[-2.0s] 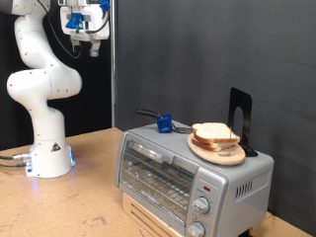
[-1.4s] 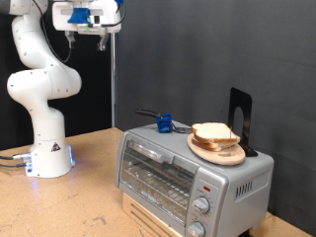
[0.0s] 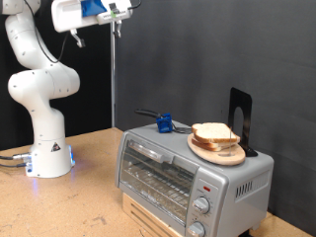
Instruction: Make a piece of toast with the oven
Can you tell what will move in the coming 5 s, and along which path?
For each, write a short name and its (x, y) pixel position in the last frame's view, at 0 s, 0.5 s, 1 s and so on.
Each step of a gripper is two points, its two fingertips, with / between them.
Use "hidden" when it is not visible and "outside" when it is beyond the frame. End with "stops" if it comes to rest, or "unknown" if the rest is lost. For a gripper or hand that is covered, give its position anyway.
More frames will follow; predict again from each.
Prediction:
glass oven door with grey handle: (155, 179) (155, 179) (155, 179) (155, 179) (155, 179) (155, 179) (155, 179) (154, 179) (153, 179) (148, 182) (143, 186)
gripper: (84, 46)/(114, 39) (91, 73)/(122, 67) (96, 73)/(121, 63) (106, 105)/(132, 94) (110, 112)/(135, 100) (117, 129)/(140, 116) (117, 132)/(140, 120) (116, 148)/(139, 137) (114, 154)/(138, 143) (98, 158)/(125, 149) (86, 165)/(115, 156)

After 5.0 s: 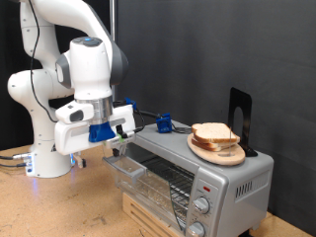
glass oven door with grey handle: (143, 186) (141, 188) (139, 189) (138, 191) (135, 194) (132, 198) (129, 205) (125, 213) (123, 220) stops
gripper: (86, 165)/(115, 156) (82, 183)/(114, 175) (85, 188)/(117, 179) (81, 188)/(112, 178) (70, 193)/(103, 185) (65, 197)/(98, 189) (57, 205)/(91, 198) (52, 224)/(87, 217) outside/(87, 231) outside/(85, 235) (42, 235)/(77, 230)

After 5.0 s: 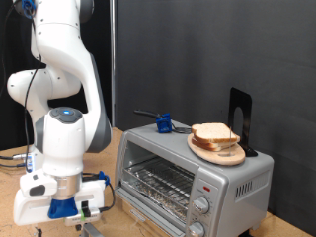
gripper: (42, 235)/(77, 230) (41, 228)/(75, 220) (65, 199)/(93, 180) (62, 167)/(89, 148) (52, 144)/(80, 126) (90, 130)/(111, 108) (124, 110)/(140, 92) (137, 99)/(147, 83) (144, 73)/(149, 61) (143, 70)/(148, 60) (143, 91)/(149, 83)

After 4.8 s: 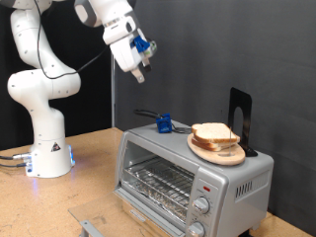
spatula with blue grip block: (166, 122) (166, 122) (166, 122) (166, 122) (166, 122) (166, 122) (167, 122) (172, 115) (171, 108) (161, 105) (141, 111)
gripper: (143, 80)/(149, 71) (149, 104)/(154, 95) (158, 114)/(162, 104) (160, 121)/(163, 111) (161, 126)/(164, 117) (164, 129)/(167, 118) (165, 127)/(168, 119) (169, 123)/(171, 116) (172, 111)/(174, 104) (158, 109)/(161, 101) (134, 115)/(141, 107)

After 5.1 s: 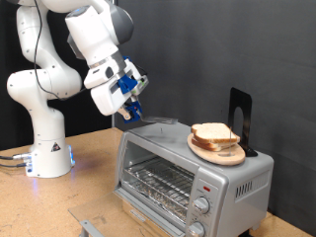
spatula with blue grip block: (137, 113) (127, 113) (127, 112) (131, 114) (138, 121) (145, 122) (151, 122) (152, 119) (149, 117) (147, 116) (146, 117)
gripper: (131, 117)/(137, 109) (121, 118)/(128, 110) (121, 115)/(128, 107) (126, 118)/(132, 111) (133, 125)/(139, 118) (141, 128)/(147, 121) (146, 127)/(151, 119) (148, 125)/(153, 117) (145, 122)/(149, 114) (143, 121)/(148, 113) (141, 123)/(146, 115)

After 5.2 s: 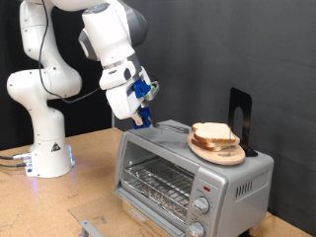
spatula with blue grip block: (146, 118) (148, 119) (151, 118) (151, 117) (154, 119) (161, 119) (171, 121) (177, 124) (183, 126) (184, 125) (183, 119)
slice of white bread: (214, 133) (214, 133) (214, 132) (215, 132) (217, 133) (220, 133) (221, 133) (220, 133) (220, 133) (220, 132) (219, 125)
gripper: (141, 123)/(147, 115) (144, 125)/(149, 117) (146, 124)/(152, 116) (147, 122)/(152, 114) (148, 124)/(154, 116) (156, 125)/(161, 117) (166, 125)/(171, 117) (172, 130)/(179, 122) (179, 132)/(185, 124) (180, 131)/(186, 122) (178, 124)/(184, 115)

